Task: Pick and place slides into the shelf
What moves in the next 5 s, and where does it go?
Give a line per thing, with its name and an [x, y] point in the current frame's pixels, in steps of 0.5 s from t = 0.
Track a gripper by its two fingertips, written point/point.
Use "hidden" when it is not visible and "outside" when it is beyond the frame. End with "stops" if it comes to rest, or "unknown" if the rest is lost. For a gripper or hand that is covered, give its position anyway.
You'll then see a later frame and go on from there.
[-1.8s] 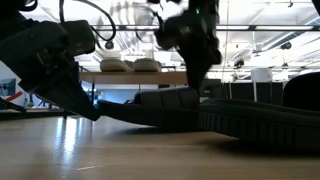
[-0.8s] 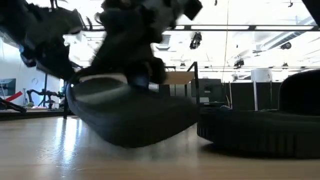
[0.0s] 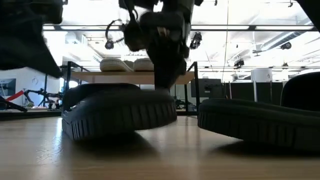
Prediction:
black slide sandal: [118, 111] [111, 114] [75, 114] [75, 114] [75, 114] [75, 114] [75, 114] [77, 113] [85, 111] [89, 110] [89, 110]
black slide sandal: [273, 118] [273, 118] [273, 118] [273, 118] [273, 118] [273, 118] [273, 118] [264, 122] [234, 113] [217, 108] [216, 113]
robot's left gripper: [59, 75]/[59, 75] [58, 107]/[58, 107] [62, 88]/[62, 88] [34, 49]/[34, 49] outside outside outside outside outside outside [21, 47]/[21, 47]
robot's right gripper: [159, 100]/[159, 100] [119, 104]/[119, 104] [64, 77]/[64, 77] [143, 74]/[143, 74] [124, 70]/[124, 70] [71, 76]/[71, 77] [59, 82]/[59, 82] [32, 167]/[32, 167] [74, 136]/[75, 136] [52, 104]/[52, 104] [96, 51]/[96, 51]

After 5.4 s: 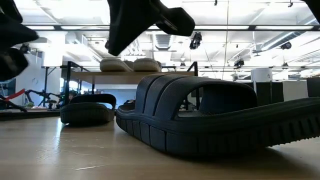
black slide sandal: [88, 110] [88, 110] [88, 110] [97, 110] [101, 110] stops
robot's left gripper: [34, 34]/[34, 34] [49, 93]/[49, 93] [59, 105]/[59, 105] [79, 107]/[79, 107] [89, 112]/[89, 112] [82, 101]/[82, 101] [77, 76]/[77, 76] [71, 10]/[71, 10] [85, 8]/[85, 8] outside outside
robot's right gripper: [114, 53]/[114, 53] [138, 52]/[138, 52] [138, 52]/[138, 52] [139, 52]/[139, 52] [141, 44]/[141, 44] [164, 42]/[164, 42] [186, 16]/[186, 16] outside [218, 35]/[218, 35] outside [173, 2]/[173, 24]

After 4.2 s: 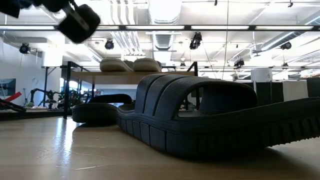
black slide sandal: [215, 116] [215, 116] [215, 116] [215, 116] [217, 119] [220, 122] [223, 125] [162, 79] [186, 64] [206, 79] [194, 91]
robot's left gripper: outside [28, 3]/[28, 3] outside outside outside outside outside outside outside outside outside
robot's right gripper: outside outside [179, 22]/[175, 43] [188, 43]/[177, 71] [204, 62]/[187, 93] [216, 63]/[202, 87] [212, 70]/[211, 71] [172, 44]/[172, 44] [168, 33]/[168, 33] [175, 69]/[177, 71] [171, 68]/[188, 76]

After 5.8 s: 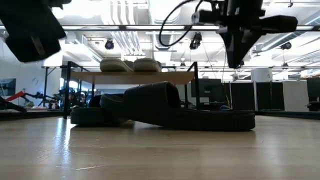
black slide sandal: [176, 109] [176, 109] [174, 109] [174, 109] [174, 110] [182, 110] [217, 111] [217, 109] [217, 109] [214, 110] [194, 110]
robot's left gripper: [61, 36]/[61, 36] [117, 66]/[117, 66] [134, 98]/[134, 98] [151, 89]/[151, 89] [148, 88]/[148, 88] [136, 97]/[136, 97] [150, 91]/[150, 91] [135, 64]/[135, 64] outside [39, 15]/[39, 15] [41, 23]/[41, 23]
robot's right gripper: [231, 69]/[232, 69] [239, 94]/[239, 94] [237, 118]/[237, 118] [259, 127]/[259, 127] [220, 89]/[221, 89] [231, 119]/[232, 119] [212, 109]/[213, 110] [244, 65]/[245, 65] [272, 108]/[272, 108] [269, 121]/[269, 121] [205, 118]/[205, 118]

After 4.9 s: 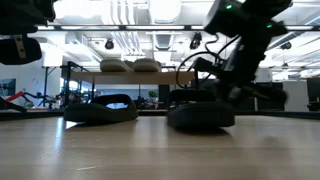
black slide sandal: [200, 110] [170, 109] [161, 110] [154, 110] [152, 110] [151, 110] [153, 109] stops
robot's left gripper: [41, 19]/[41, 19] [37, 34]/[37, 34] [35, 33]/[35, 33] [32, 31]/[32, 31] [23, 28]/[23, 28] [22, 31]/[22, 31] [22, 32]/[22, 32] [31, 36]/[31, 36] [53, 97]/[53, 97] [68, 108]/[68, 108] [88, 103]/[88, 103]
robot's right gripper: [217, 120]/[217, 121] [189, 112]/[189, 112] [213, 114]/[213, 114] [167, 124]/[167, 124] [169, 103]/[170, 103] [143, 115]/[143, 116] [150, 119]/[151, 119] [137, 77]/[137, 77] [204, 91]/[205, 91] [203, 95]/[204, 95] [203, 95]/[204, 95]

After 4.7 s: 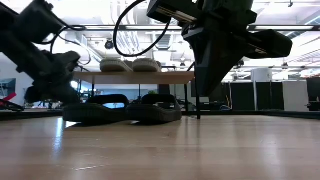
black slide sandal: [97, 110] [97, 110] [97, 110] [97, 110] [98, 110] [102, 110] [103, 110] [102, 110] stops
black slide sandal: [154, 109] [154, 109] [154, 109] [154, 109] [154, 109] [154, 109] [154, 109] [151, 109] [145, 109] stops
robot's left gripper: [80, 103]/[80, 103] [93, 100]/[93, 100] [87, 100]/[87, 100] [70, 106]/[70, 106] [84, 114]/[84, 114] [84, 103]/[84, 103] [77, 28]/[77, 28] [84, 30]/[84, 30] [77, 61]/[77, 61] [76, 65]/[76, 65] [70, 24]/[70, 24]
robot's right gripper: [203, 95]/[204, 95] [203, 95]/[204, 95] [204, 94]/[204, 94] [208, 95]/[209, 95] [209, 96]/[210, 96] [212, 98]/[213, 98] [188, 103]/[188, 103] [176, 116]/[176, 116] [167, 117]/[167, 117] [166, 113]/[165, 113] [182, 109]/[183, 109]

